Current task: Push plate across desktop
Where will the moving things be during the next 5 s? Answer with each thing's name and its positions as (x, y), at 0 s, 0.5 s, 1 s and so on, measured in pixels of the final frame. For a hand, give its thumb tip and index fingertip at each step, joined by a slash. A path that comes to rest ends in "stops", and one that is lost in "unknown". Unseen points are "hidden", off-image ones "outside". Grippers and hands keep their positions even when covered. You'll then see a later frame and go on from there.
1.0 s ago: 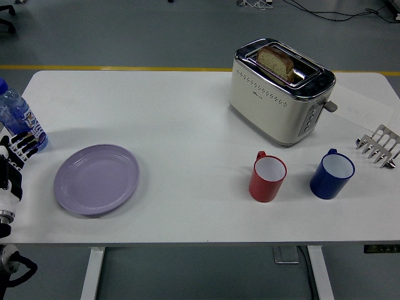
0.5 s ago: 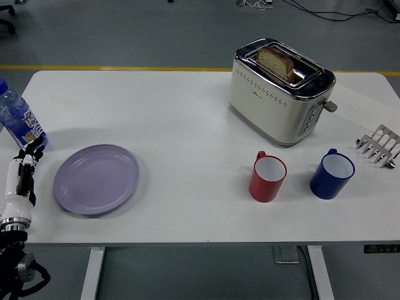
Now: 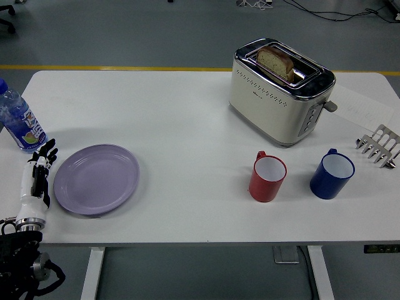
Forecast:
purple plate: (96, 179) (101, 178) (115, 175) (133, 173) (151, 172) (177, 176) (198, 182) (204, 185) stops
five-fingered robot hand: (44, 148)/(54, 140) (51, 148)/(62, 139) (66, 148)/(78, 140) (84, 146)/(96, 138) (104, 146)/(116, 138) (132, 144)/(145, 137) (149, 142)/(162, 136) (144, 136)/(157, 128) (97, 104)/(120, 103) (46, 122)/(68, 121) (19, 137)/(43, 131)

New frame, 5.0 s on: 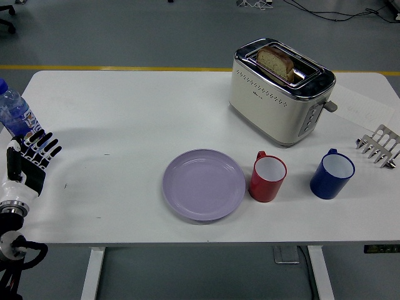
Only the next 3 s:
five-fingered robot hand: (19, 137)/(43, 131) (11, 140)/(34, 133) (12, 140)/(34, 133) (16, 145)/(38, 139) (19, 149)/(41, 143) (23, 151)/(45, 145) (25, 151)/(47, 145)

